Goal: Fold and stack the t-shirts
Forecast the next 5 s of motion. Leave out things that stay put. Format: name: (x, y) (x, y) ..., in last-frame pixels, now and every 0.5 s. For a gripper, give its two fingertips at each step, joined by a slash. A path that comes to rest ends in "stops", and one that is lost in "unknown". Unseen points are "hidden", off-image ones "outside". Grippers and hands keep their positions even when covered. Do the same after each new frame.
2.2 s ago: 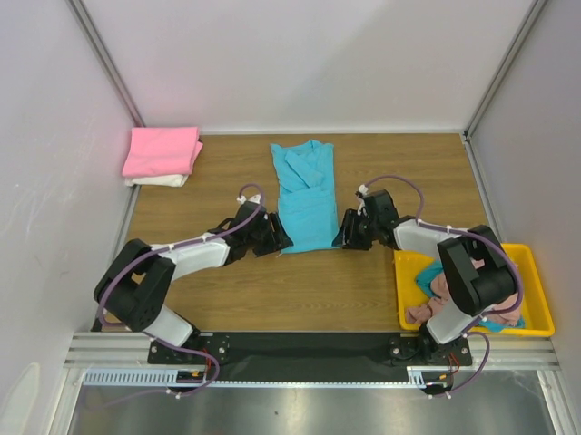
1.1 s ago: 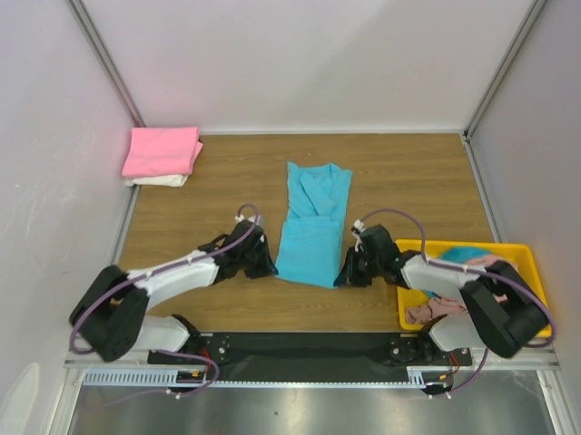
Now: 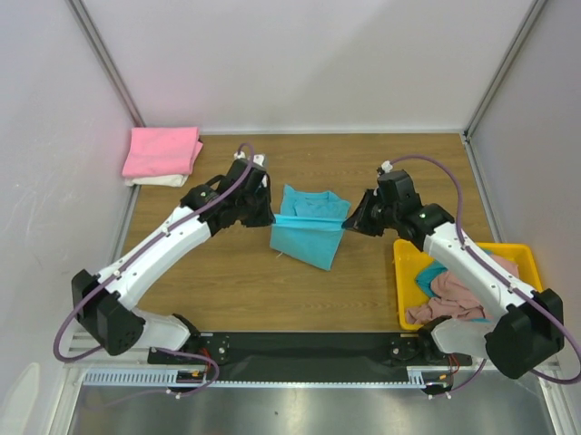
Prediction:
turquoise t-shirt: (310, 227) (310, 227) (310, 222) (310, 215) (316, 207) (319, 202) (320, 200) (320, 199) (320, 199) (320, 199) (316, 195)
robot's left gripper: (272, 219)/(272, 219) (278, 208)/(278, 208) (283, 196)/(283, 196) (288, 186)/(288, 186) (281, 177)/(282, 177) (277, 183)/(285, 180) (285, 174)/(301, 170) (289, 171)/(304, 168) (289, 178)/(304, 174) (298, 175)/(299, 175) (295, 170)/(295, 170)
robot's right gripper: (345, 225)/(345, 225) (348, 216)/(348, 216) (350, 208)/(350, 208) (349, 202)/(349, 202) (350, 190)/(350, 190) (346, 177)/(347, 177) (335, 159)/(351, 164) (341, 171)/(357, 176) (339, 171)/(353, 176) (341, 169)/(346, 171) (342, 171)/(342, 171)

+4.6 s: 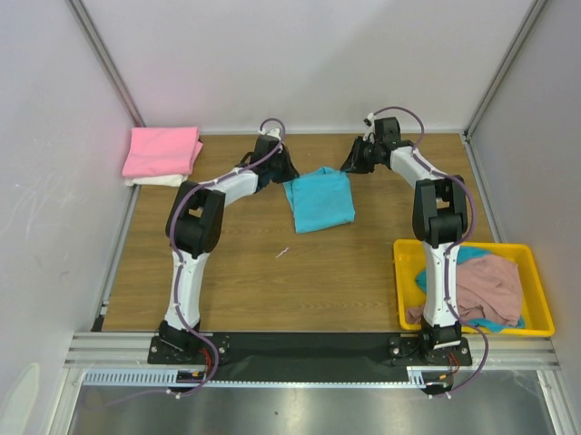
turquoise t-shirt: (320, 199) (315, 195) (312, 185) (310, 182) (310, 183) stops
robot's left gripper: (298, 175)/(298, 175) (294, 167)/(294, 167) (285, 154)/(285, 154) (279, 154)/(279, 154) (272, 151)/(286, 144) (296, 137)/(309, 130) (322, 162)/(331, 153) (326, 166)/(334, 155) (323, 168)/(332, 157) (322, 169)/(331, 158) (319, 170)/(332, 163)
robot's right gripper: (342, 170)/(345, 171) (341, 170)/(341, 170) (336, 153)/(336, 153) (332, 154)/(332, 154) (326, 144)/(338, 149) (332, 150)/(345, 156) (335, 175)/(348, 183) (329, 180)/(339, 187) (325, 198)/(333, 204) (335, 209)/(336, 210) (331, 202)/(343, 208)

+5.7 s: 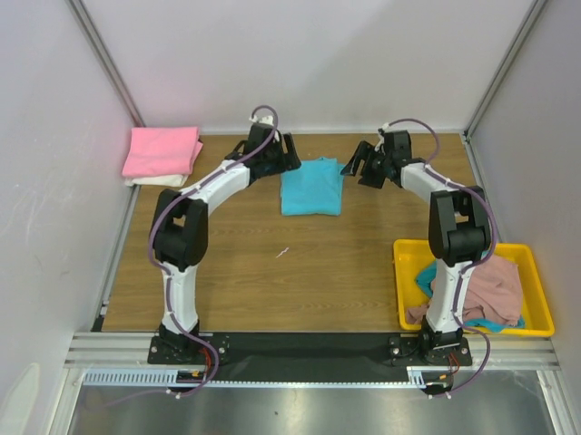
turquoise t-shirt: (312, 187) (312, 187) (312, 187) (299, 184) (257, 173) (233, 157) (212, 142) (189, 137) (183, 131) (178, 135) (173, 139)
robot's left gripper: (278, 169)/(299, 163) (276, 188)/(297, 183) (288, 186)/(297, 183) (282, 181)/(282, 181) (240, 159)/(240, 159) (211, 124)/(211, 124) (203, 125)/(203, 125) (179, 123)/(179, 123) (174, 117)/(174, 117) (166, 112)/(166, 112) (157, 130)/(157, 130)
robot's right gripper: (342, 173)/(358, 181) (341, 179)/(357, 187) (364, 165)/(380, 176) (401, 155)/(419, 170) (398, 162)/(415, 177) (396, 157)/(413, 172) (395, 155)/(411, 168) (384, 157)/(401, 170) (373, 159)/(390, 171) stops

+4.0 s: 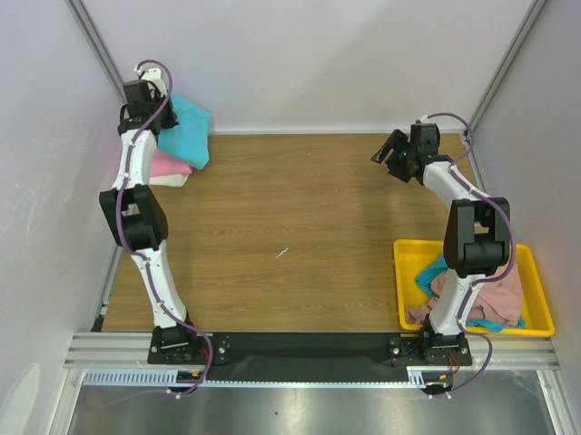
turquoise t-shirt: (183, 130) (178, 135) (173, 139) (169, 143) stops
robot's left gripper: (174, 117)/(174, 117) (166, 112)/(166, 112) (157, 130)/(157, 130) (141, 134)/(150, 132) (146, 132)/(172, 126) (176, 129)/(200, 119) (195, 155)/(216, 144) (183, 136)/(207, 125) (144, 139)/(173, 125) (151, 192)/(181, 181) (159, 228)/(189, 219)
robot's right gripper: (373, 159)/(390, 171) (372, 160)/(389, 172) (371, 159)/(387, 172) (365, 158)/(381, 170) (361, 159)/(377, 170) (361, 165)/(377, 176) (364, 164)/(380, 176) (364, 161)/(381, 173) (386, 130)/(408, 144) (405, 175)/(430, 187) (408, 212)/(432, 223)

